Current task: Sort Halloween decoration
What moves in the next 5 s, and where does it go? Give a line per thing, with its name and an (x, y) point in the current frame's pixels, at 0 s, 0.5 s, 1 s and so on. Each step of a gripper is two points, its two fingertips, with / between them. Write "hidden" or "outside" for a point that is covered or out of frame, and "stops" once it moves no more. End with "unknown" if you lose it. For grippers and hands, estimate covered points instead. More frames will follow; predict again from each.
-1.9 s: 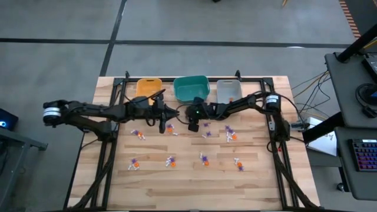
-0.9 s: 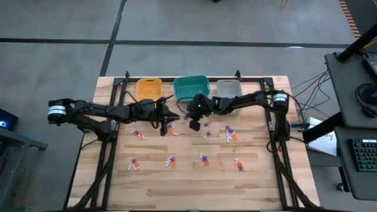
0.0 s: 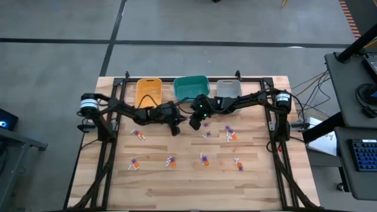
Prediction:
purple toy spider: (186, 118) (186, 118) (186, 118) (186, 115) (186, 112) hidden (186, 86) hidden hidden hidden (190, 91)
small white toy bone: (183, 122) (183, 122) (183, 122) (182, 118) (181, 114) (168, 91) (161, 85) (160, 86) hidden hidden (150, 93)
robot's left gripper: (185, 119)/(186, 120) (183, 118)/(183, 119) (183, 118)/(183, 119) (183, 118)/(183, 119) (180, 112)/(180, 113) (167, 90)/(168, 92) (161, 83)/(162, 84) (161, 83)/(161, 85) (163, 87)/(164, 88) (170, 101)/(170, 102) (164, 121)/(165, 122)
robot's right gripper: (190, 118)/(190, 117) (188, 117)/(189, 115) (185, 118)/(188, 115) (185, 116)/(185, 116) (186, 112)/(186, 112) (189, 92)/(189, 92) (185, 86)/(185, 86) (187, 86)/(188, 86) (188, 87)/(190, 83) (190, 98)/(191, 94) (199, 112)/(199, 110)

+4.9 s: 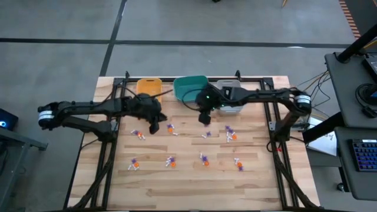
robot's left gripper: (166, 118)/(167, 120) (162, 131)/(162, 132) (169, 132)/(169, 134) (175, 134)/(175, 135) (175, 130)/(175, 132) (175, 132)/(175, 135) (175, 131)/(175, 134) (175, 132)/(175, 135) (175, 134)/(175, 136) (175, 135)/(175, 135) (174, 125)/(174, 125)
robot's right gripper: (196, 110)/(197, 107) (205, 118)/(205, 116) stops

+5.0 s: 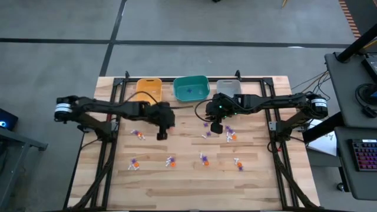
robot's left gripper: (174, 125)/(174, 125) (162, 104)/(162, 104) (150, 94)/(150, 94) (151, 93)/(151, 93) (151, 91)/(152, 93) (154, 91)/(154, 92) (163, 91)/(164, 92) (177, 99)/(177, 100) (190, 111)/(190, 112) (200, 117)/(200, 119) (203, 120)/(203, 121)
robot's right gripper: (206, 118)/(206, 116) (206, 118)/(206, 116) (205, 118)/(205, 115) (203, 116)/(203, 113) (203, 116)/(203, 113) (203, 116)/(203, 114) (205, 117)/(205, 115) (208, 119)/(209, 117) (213, 124)/(214, 122) (218, 128)/(219, 127) (212, 131)/(213, 129)

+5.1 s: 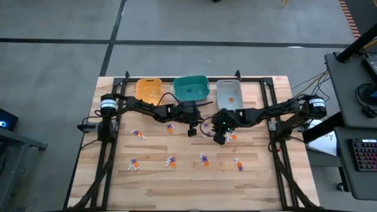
robot's right gripper: (212, 130)/(212, 128) (211, 128)/(212, 126) (211, 127)/(212, 126) (211, 128)/(212, 126) (209, 127)/(211, 125) (207, 127)/(211, 124) (206, 127)/(210, 124) (206, 126)/(209, 123) stops

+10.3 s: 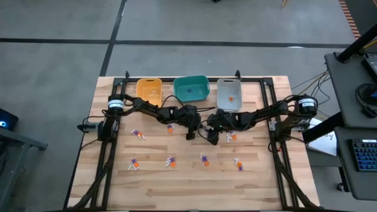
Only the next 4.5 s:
robot's left gripper: (202, 126)/(201, 127) (202, 128)/(202, 129) (203, 127)/(203, 128) (203, 127)/(203, 128) (203, 127)/(203, 128) (200, 125)/(200, 127) (192, 113)/(191, 115) (182, 109)/(181, 110) (172, 109)/(172, 110) (169, 108)/(169, 109)
robot's right gripper: (205, 130)/(207, 125) (205, 129)/(208, 126) (205, 127)/(208, 125) (204, 127)/(207, 125) (205, 126)/(205, 126) (204, 125)/(204, 125) (200, 112)/(200, 112) (192, 93)/(192, 93) (190, 84)/(190, 84) (198, 81)/(198, 81)

